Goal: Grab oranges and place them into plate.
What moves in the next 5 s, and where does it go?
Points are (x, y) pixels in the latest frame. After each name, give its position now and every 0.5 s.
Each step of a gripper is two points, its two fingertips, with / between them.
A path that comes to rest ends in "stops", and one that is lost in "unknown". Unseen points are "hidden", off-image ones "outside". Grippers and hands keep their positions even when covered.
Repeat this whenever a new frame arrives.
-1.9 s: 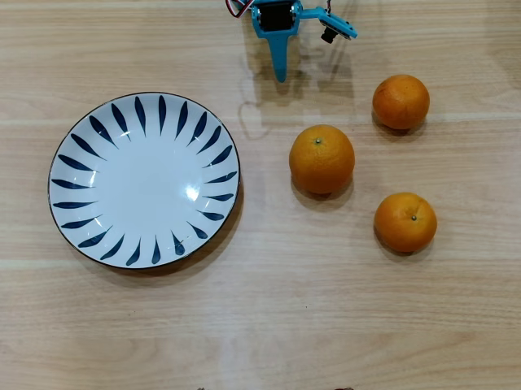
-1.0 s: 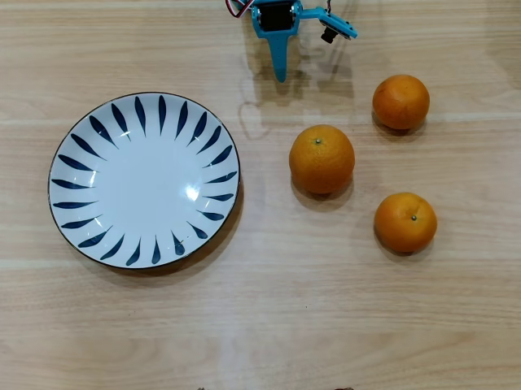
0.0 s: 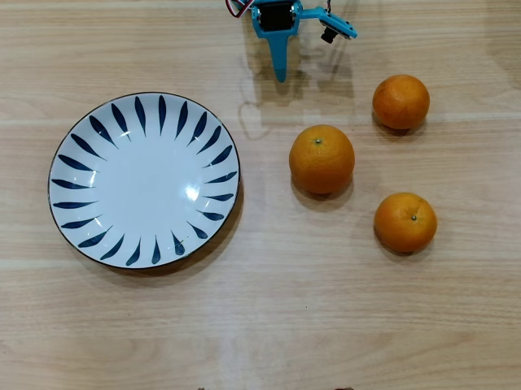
large orange: (322, 159) (322, 159) (322, 159) (322, 159) (322, 159) (322, 159) (322, 159) (322, 163) (320, 162) (264, 139) (208, 116)
gripper: (280, 84)/(280, 84) (278, 80)/(278, 80) (286, 69)/(286, 69) (306, 77)/(306, 77) (320, 78)/(324, 129) (323, 103)/(328, 160) (324, 128)/(322, 185) (322, 142)/(319, 198) (321, 141)/(318, 187) (315, 131)/(309, 176) (227, 123)/(198, 155)

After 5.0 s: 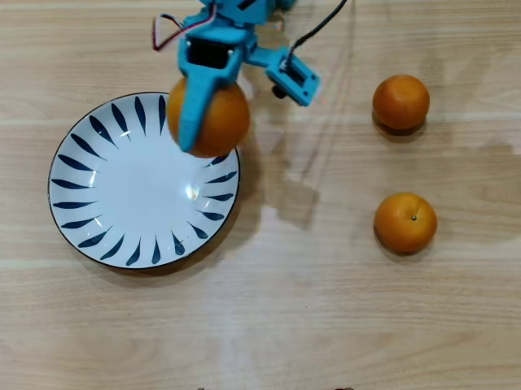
large orange: (208, 116) (130, 110) (134, 121) (122, 172) (106, 202) (101, 192) (97, 182) (94, 174) stops
gripper: (227, 123)/(198, 155) (151, 121)/(104, 139) (154, 134)/(106, 148) (170, 132)/(91, 154) (208, 111)/(170, 125) (370, 69)/(367, 81) (423, 71)/(408, 84) (412, 67)/(377, 88) (420, 85)/(382, 108) (430, 103)/(397, 122) (428, 106)/(399, 122)

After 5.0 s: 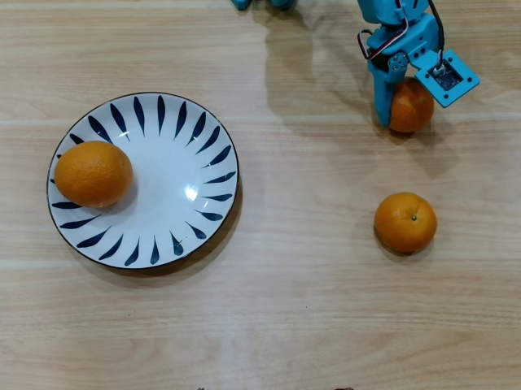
small dark orange: (407, 105) (315, 144) (235, 150) (170, 155) stops
small orange with green stem: (405, 222) (405, 222) (405, 222) (405, 222) (405, 222) (405, 222) (405, 222) (405, 222) (406, 222) (406, 223) (305, 182)
gripper: (428, 106)/(399, 122) (339, 155)/(304, 164) (194, 157)/(154, 149) (175, 147)/(106, 133) (303, 160)/(273, 164) (434, 171)/(397, 188) (450, 173)/(403, 194) (436, 207)/(391, 225) (435, 225)/(393, 241) (431, 227)/(394, 241) (358, 204)/(316, 218)

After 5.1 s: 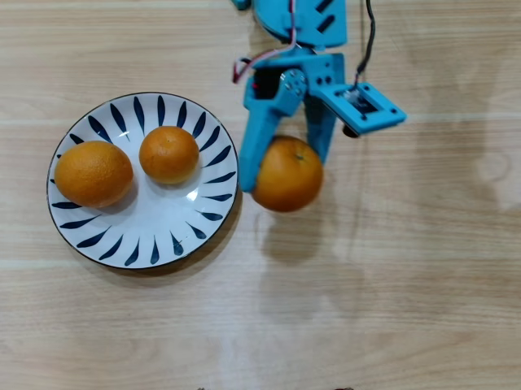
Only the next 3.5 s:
small orange with green stem: (285, 174) (130, 133) (132, 175) (151, 215) (150, 208) stops
gripper: (321, 190)/(276, 201) (142, 154)/(93, 148) (163, 197)/(119, 198) (176, 207)/(116, 210) (240, 124)/(239, 124) (280, 94)/(280, 94) (275, 79)/(275, 79) (275, 78)/(275, 78)

